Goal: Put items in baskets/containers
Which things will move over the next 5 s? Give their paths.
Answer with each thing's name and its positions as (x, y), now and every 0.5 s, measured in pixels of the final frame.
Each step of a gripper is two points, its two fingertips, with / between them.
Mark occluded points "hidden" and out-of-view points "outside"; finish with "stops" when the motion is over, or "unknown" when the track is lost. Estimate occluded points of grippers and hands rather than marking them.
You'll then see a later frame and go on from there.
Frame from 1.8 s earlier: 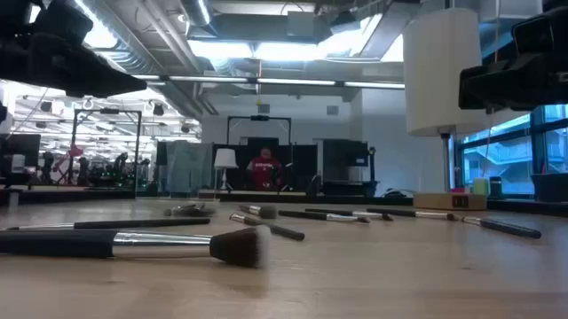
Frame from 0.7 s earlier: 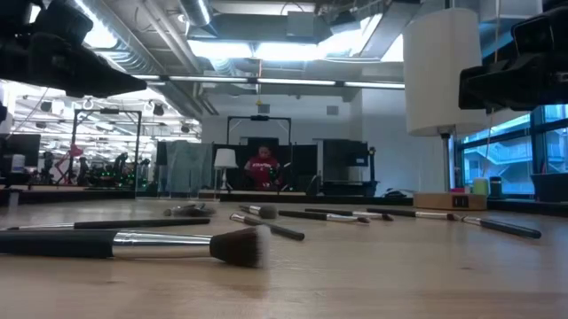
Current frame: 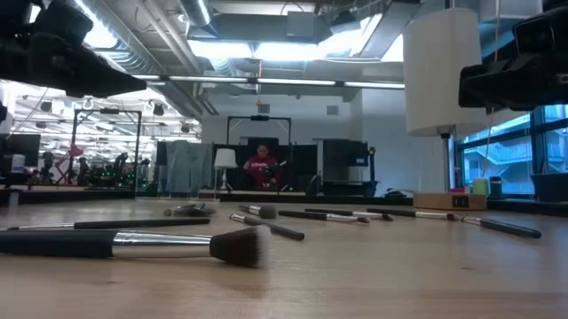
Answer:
medium fluffy makeup brush: (259, 211) (259, 211) (259, 211) (259, 211) (259, 211) (259, 211) (259, 211) (261, 210) (268, 193) (260, 146) (241, 123)
robot's left gripper: (147, 87)/(147, 87) (147, 87)/(147, 87) (150, 76)/(150, 76) (153, 48)/(153, 47) (198, 104)/(199, 104) (260, 154)/(255, 157) (256, 198)/(243, 202) (251, 215)/(242, 217) (253, 205)/(249, 207) (268, 126)/(269, 127) (233, 131)/(236, 131)
robot's right gripper: (461, 92)/(461, 92) (469, 64)/(469, 64) (442, 50)/(441, 51) (415, 48)/(411, 58) (407, 86)/(406, 89) (417, 124)/(417, 126) (428, 136)/(428, 138) (430, 141)/(430, 143) stops

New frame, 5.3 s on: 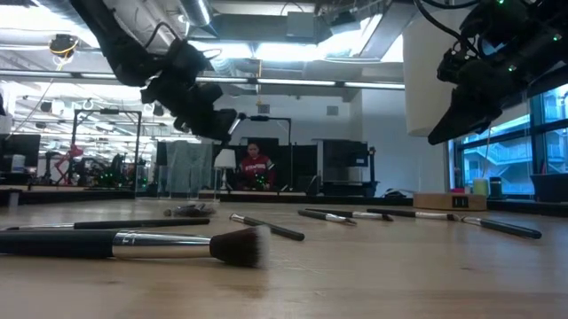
medium fluffy makeup brush: (232, 129) (224, 146) (216, 163) (210, 176) stops
large white-tipped powder brush: (133, 245) (133, 245) (133, 245) (133, 245) (133, 245) (133, 245) (133, 245) (136, 243) (199, 190) (274, 121) (260, 127)
robot's left gripper: (226, 141)/(229, 141) (216, 150)/(219, 151) (212, 155)/(219, 157) (237, 108)/(239, 106) (231, 80)/(223, 69) (212, 154)/(188, 142) (145, 216)/(109, 211) (127, 260)/(88, 270) (189, 206)/(185, 207) (278, 124)/(281, 126) (250, 137)/(253, 138)
robot's right gripper: (430, 141)/(430, 143) (429, 141)/(430, 143) (427, 139)/(428, 141) (412, 120)/(412, 123) (396, 93)/(396, 96) stops

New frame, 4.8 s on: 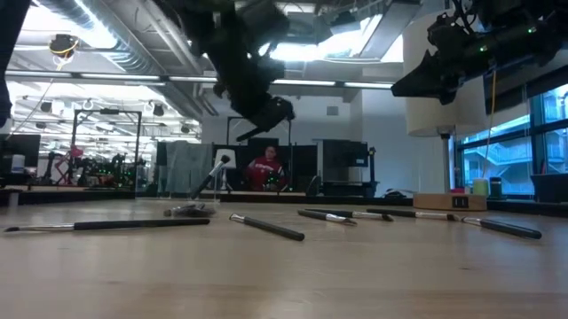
large white-tipped powder brush: (266, 125) (252, 130) (237, 134) (223, 139) (220, 147) (214, 170) stops
robot's left gripper: (264, 128)/(268, 130) (244, 137)/(247, 138) (241, 133)/(245, 134) (222, 142)/(226, 142) (220, 149)/(223, 150) (214, 156)/(221, 158) (251, 104)/(258, 103) (313, 135)/(315, 136) (362, 189)/(360, 195) (340, 209)/(338, 214) (341, 211)/(340, 212)
robot's right gripper: (391, 91)/(393, 94) (399, 107)/(400, 109) (404, 115)/(405, 118) (405, 116)/(407, 120) (405, 116)/(407, 120) (405, 116)/(406, 120) (405, 116)/(406, 120) (400, 107)/(401, 112) (398, 103)/(398, 106) (398, 103)/(399, 107) (401, 109)/(402, 112)

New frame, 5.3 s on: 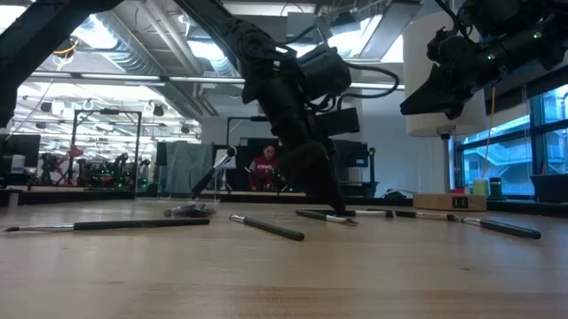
slim dark-bristled makeup brush: (349, 213) (349, 213) (349, 213) (347, 208) (327, 183) (278, 163) (228, 143) (204, 145) (200, 154) (193, 166) (188, 176)
robot's left gripper: (343, 209)/(343, 210) (351, 202)/(351, 206) (350, 218)/(350, 220) (350, 214)/(351, 214) (337, 168)/(339, 168) (274, 111)/(276, 112) (222, 128)/(224, 128) (208, 140)/(210, 141) (206, 148)/(208, 149) (194, 154)/(196, 155) (193, 152)/(198, 153)
robot's right gripper: (401, 109)/(402, 112) (401, 108)/(402, 112) (401, 108)/(402, 112) (400, 107)/(401, 111) (401, 108)/(402, 112) (413, 126)/(414, 130) (417, 130)/(418, 134) (416, 130)/(418, 134) (417, 130)/(418, 134) (425, 139)/(427, 143) (426, 139)/(427, 143)

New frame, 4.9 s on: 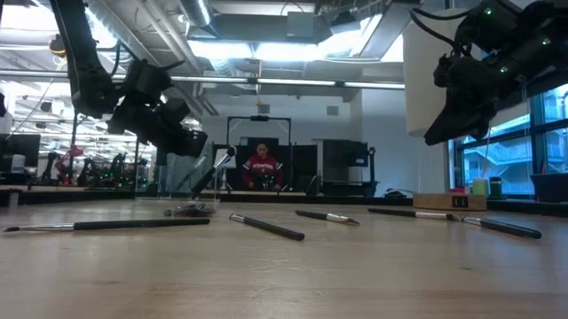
robot's left gripper: (194, 152)/(197, 153) (215, 124)/(222, 125) (283, 118)/(284, 119) (312, 156)/(316, 156) (440, 143)/(456, 138) (488, 169)/(507, 166) (461, 191)/(477, 195) (297, 136)/(295, 132) (166, 157)/(152, 161) (163, 101)/(162, 100) (165, 86)/(176, 85)
robot's right gripper: (426, 140)/(427, 143) (423, 137)/(424, 140) (408, 118)/(409, 123) (396, 93)/(396, 98) (425, 56)/(425, 62) (428, 65)/(429, 69) (428, 65)/(429, 69) (426, 62)/(426, 66) (403, 64)/(403, 68) (329, 101)/(326, 106) (230, 137)/(225, 141)

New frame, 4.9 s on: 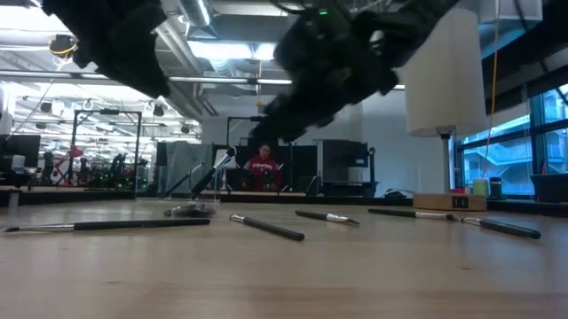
slim brown-bristled eyeshadow brush: (327, 217) (327, 217) (327, 217) (327, 217) (328, 217) (334, 216) (335, 216) (335, 216) (341, 217) (349, 217) (351, 218)
slim short-bristled makeup brush: (267, 228) (267, 228) (267, 228) (270, 228) (280, 227) (266, 228) stops
thin fine-tipped liner brush: (107, 225) (116, 224) (124, 223) (159, 221) (236, 213) (252, 217) (262, 218) (262, 218) (255, 218) (251, 198) (263, 122)
robot's left gripper: (160, 96)/(170, 95) (171, 70)/(182, 69) (168, 66)/(179, 65) (168, 65)/(179, 65) (168, 65)/(179, 65) (169, 70)/(179, 69) (183, 76)/(194, 76) (191, 78)/(201, 80) (192, 88)/(201, 90) (192, 88)/(201, 90) (182, 96)/(191, 98)
robot's right gripper: (254, 128)/(249, 132) (152, 178)/(149, 180) (157, 220)/(155, 218) (195, 241)/(194, 241) (243, 157)/(243, 157) (306, 79)/(306, 79) (299, 129)/(296, 129) (269, 210)/(261, 208) (276, 247)/(272, 246) (273, 229)/(273, 228) (281, 119)/(281, 119)

